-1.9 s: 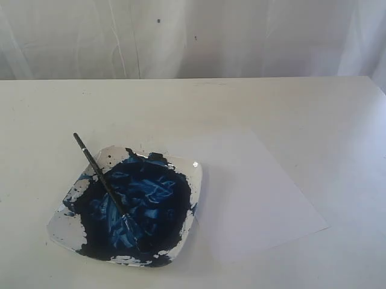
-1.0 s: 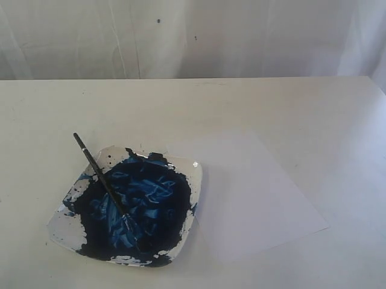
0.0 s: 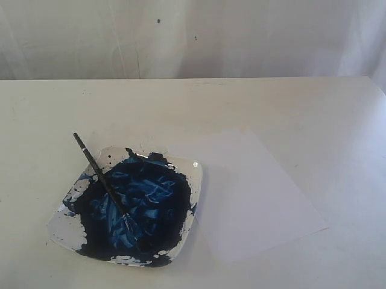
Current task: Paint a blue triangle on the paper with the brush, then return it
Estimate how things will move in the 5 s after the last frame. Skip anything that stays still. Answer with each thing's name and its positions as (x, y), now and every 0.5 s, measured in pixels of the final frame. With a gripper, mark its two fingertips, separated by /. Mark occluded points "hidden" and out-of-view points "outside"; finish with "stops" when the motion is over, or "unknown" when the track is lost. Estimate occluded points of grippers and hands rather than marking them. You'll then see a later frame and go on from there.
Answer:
robot's right gripper: outside (307, 40)/(307, 40) (357, 110)/(357, 110) (246, 134)/(246, 134) (221, 136)/(221, 136) (176, 154)/(176, 154) (123, 102)/(123, 102) (96, 116)/(127, 104) (67, 119)/(99, 110) (64, 135)/(93, 128) (64, 147)/(91, 137)

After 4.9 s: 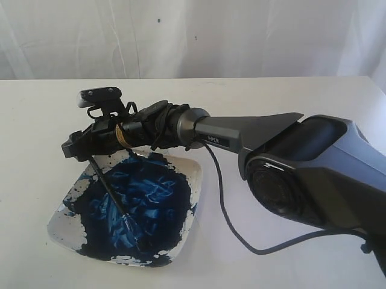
black paintbrush: (109, 191) (110, 191) (112, 188) (116, 183) (119, 173) (115, 153) (112, 136) (118, 166) (119, 171) (119, 175) (119, 175)
robot's right gripper: (62, 148)/(89, 138) (66, 152)/(91, 142) (65, 155)/(78, 148) (70, 150)/(76, 148) (69, 145)/(74, 143) (59, 123)/(64, 121) (52, 108)/(57, 106) (68, 141)/(72, 139) (71, 142)/(77, 139) (69, 142)/(83, 135) (94, 92)/(102, 93)

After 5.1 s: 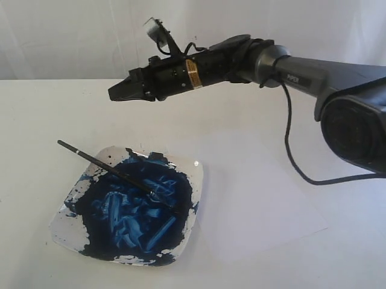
robot's left gripper: outside outside outside outside (3, 150)/(5, 149) (51, 150)/(55, 145) (47, 167)/(66, 132) (66, 170)/(80, 136) (73, 166)/(84, 132) (76, 158)/(85, 131) (89, 158)/(94, 138)
robot's right gripper: (109, 95)/(110, 95) (158, 71)/(158, 71) outside (325, 33)/(325, 33) (280, 113)/(280, 113) (290, 163)/(290, 163) (302, 194)/(302, 194) (306, 196)/(306, 196) (311, 215)/(311, 215) (312, 222)/(312, 222) (319, 222)/(319, 222)

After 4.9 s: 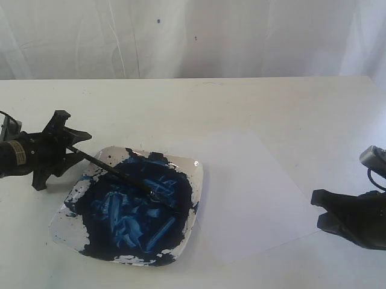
black paintbrush: (119, 175) (128, 169) (128, 169) (128, 169) (128, 169) (117, 178) (120, 171) (122, 148) (127, 133) (141, 123) (160, 104)
robot's left gripper: (84, 161)/(90, 136) (98, 154)/(101, 143) (96, 153)/(100, 143) (92, 158)/(101, 136) (99, 155)/(110, 134) (105, 149)/(108, 143) (111, 141)/(114, 134) (117, 109)/(118, 103) (119, 83)/(121, 77) (132, 76)/(134, 71) (159, 44)/(162, 39)
robot's right gripper: (319, 222)/(319, 222) (321, 222)/(321, 222) (321, 222)/(321, 222) (321, 222)/(321, 222) (324, 222)/(324, 222) (325, 222)/(325, 222) (325, 222)/(325, 222) (318, 232)/(318, 232) (306, 200)/(306, 200) (305, 209)/(305, 209) (306, 210)/(306, 210)

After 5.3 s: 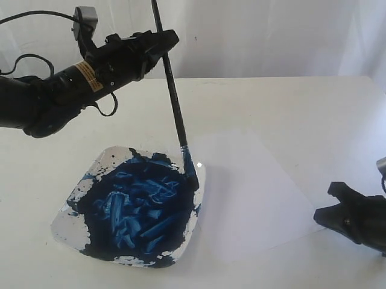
black paintbrush: (172, 89) (174, 89) (175, 90) (195, 95) (224, 98) (245, 112) (261, 120) (265, 109) (263, 112) (262, 114) (262, 119)
robot's left gripper: (174, 41)/(177, 36) (174, 39)/(177, 34) (174, 39)/(177, 34) (194, 44)/(198, 39) (221, 43)/(225, 38) (249, 60)/(254, 56) (260, 70)/(265, 66) (264, 60)/(269, 56) stops

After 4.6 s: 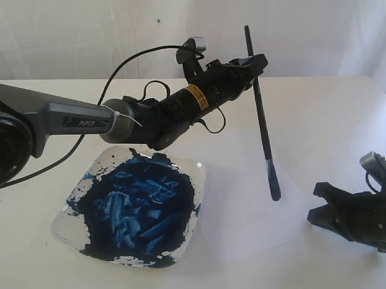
black paintbrush: (261, 115) (262, 120) (264, 125) (264, 129) (260, 127) (256, 126) (240, 118) (219, 108) (204, 95) (212, 82) (225, 91)
robot's left gripper: (262, 62)/(267, 59) (264, 63)/(269, 59) (267, 70)/(273, 66) (266, 77)/(271, 74) (266, 77)/(272, 73) (257, 77)/(262, 73) (245, 72)/(250, 69) (216, 63)/(221, 60) (200, 53)/(204, 50) (210, 38)/(214, 34) (236, 41)/(241, 39)

